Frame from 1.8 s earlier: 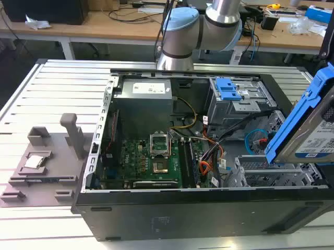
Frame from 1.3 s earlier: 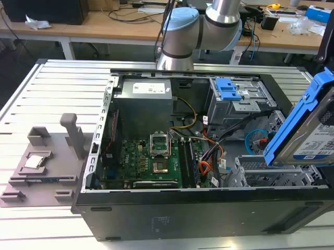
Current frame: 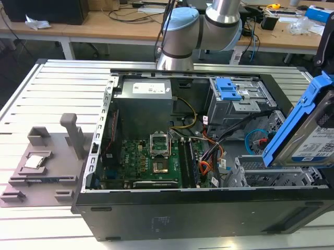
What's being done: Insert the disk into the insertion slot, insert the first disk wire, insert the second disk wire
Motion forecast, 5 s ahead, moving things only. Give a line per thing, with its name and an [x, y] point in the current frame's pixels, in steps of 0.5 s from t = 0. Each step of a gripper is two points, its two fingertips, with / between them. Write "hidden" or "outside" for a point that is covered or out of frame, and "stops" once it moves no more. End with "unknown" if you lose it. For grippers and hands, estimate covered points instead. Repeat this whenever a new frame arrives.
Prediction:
hard disk in blue caddy: [315, 129] [314, 129] [314, 131] [313, 132] [308, 134] [303, 133] [297, 131] [293, 132] [290, 133] [287, 135] [285, 140]
gripper: [315, 105]/[327, 119] [315, 105]/[327, 120] [314, 106]/[326, 121] [312, 109]/[324, 123] [307, 111]/[318, 126] [300, 111]/[310, 125] [291, 112]/[300, 125] [286, 113]/[294, 126] [282, 115]/[290, 127] [279, 117]/[287, 129] [277, 120]/[284, 133]

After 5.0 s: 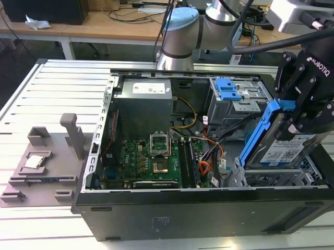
hard disk in blue caddy: [285, 140] [283, 143] [282, 145] [281, 147] [280, 149] [279, 151] [277, 153] [273, 160] [269, 167] [265, 174] [260, 180]
gripper: [277, 120]/[284, 133] [275, 124]/[282, 136] [274, 126]/[281, 138] [272, 128]/[279, 140] [271, 130]/[278, 142] [270, 132]/[276, 144] [269, 132]/[276, 145] [269, 131]/[277, 146] [269, 133]/[276, 145] [272, 138]/[273, 139] [272, 139]/[273, 139]

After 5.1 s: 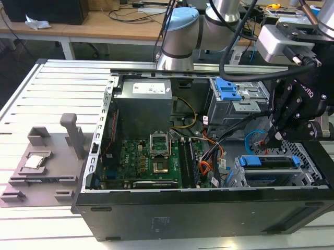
gripper: [272, 139]/[272, 139] [278, 138]/[278, 139] [280, 139]/[280, 140] [280, 143]/[280, 143] [280, 144]/[280, 145] [280, 144]/[280, 145] [280, 144]/[280, 145] [279, 143]/[281, 146] [277, 139]/[284, 150] [274, 135]/[280, 146] [273, 135]/[279, 146]

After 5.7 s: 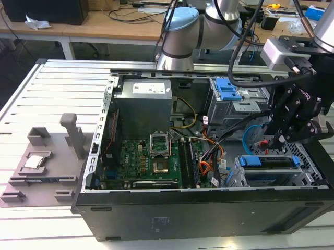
red and orange disk power wire: [262, 146] [262, 146] [262, 146] [262, 146] [261, 146] [261, 146] [263, 146] [266, 148] [268, 150] [270, 153] [270, 154]
gripper: [271, 131]/[276, 141] [271, 132]/[276, 143] [270, 134]/[276, 145] [271, 136]/[275, 143] [272, 138]/[274, 141] [272, 139]/[274, 141] [275, 139]/[277, 141] [278, 143]/[279, 146] [281, 148]/[282, 151] [283, 154]/[285, 157] [284, 155]/[285, 158]

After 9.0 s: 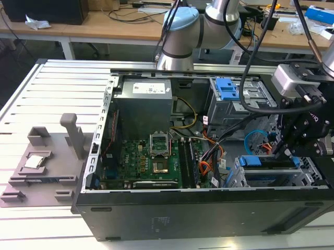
gripper: [280, 151]/[281, 153] [279, 149]/[282, 155] [283, 144]/[286, 150] [288, 141]/[288, 142] [290, 139]/[290, 139] [292, 136]/[292, 136] [293, 134]/[293, 134] [293, 134]/[293, 134] [293, 134]/[293, 134] [291, 131]/[295, 137] [290, 128]/[297, 139]

